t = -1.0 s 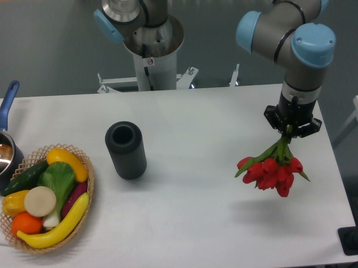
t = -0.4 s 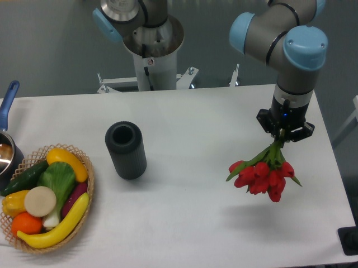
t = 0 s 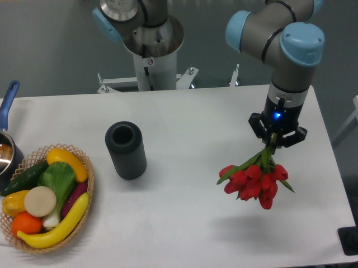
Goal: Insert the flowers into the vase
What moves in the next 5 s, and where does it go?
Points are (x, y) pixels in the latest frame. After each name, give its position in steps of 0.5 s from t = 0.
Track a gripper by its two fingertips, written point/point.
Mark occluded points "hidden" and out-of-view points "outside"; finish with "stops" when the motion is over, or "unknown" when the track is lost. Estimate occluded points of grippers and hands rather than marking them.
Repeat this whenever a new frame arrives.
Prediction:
red tulip bouquet: (256, 178) (223, 179) (180, 169) (133, 125) (96, 106) (81, 107) (86, 109) (97, 112) (110, 113) (121, 110) (140, 110)
dark gray cylindrical vase: (126, 150) (126, 150) (126, 150) (126, 150) (126, 150) (126, 150) (126, 150) (128, 149) (130, 147) (131, 147) (136, 145)
gripper: (268, 151)/(268, 151) (230, 161)/(230, 161) (186, 164)/(186, 164) (137, 139)/(137, 139) (100, 127)/(100, 127) (93, 128)/(93, 128) (96, 131)/(95, 130) (112, 134)/(110, 131) (123, 138)/(116, 130) (134, 140)/(118, 122) (164, 132)/(139, 113)

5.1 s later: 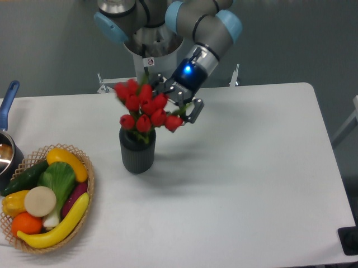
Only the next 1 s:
red tulip bouquet: (145, 111) (137, 91) (146, 99)
gripper: (173, 129)/(146, 111) (199, 122)/(170, 108) (227, 118)/(196, 107)

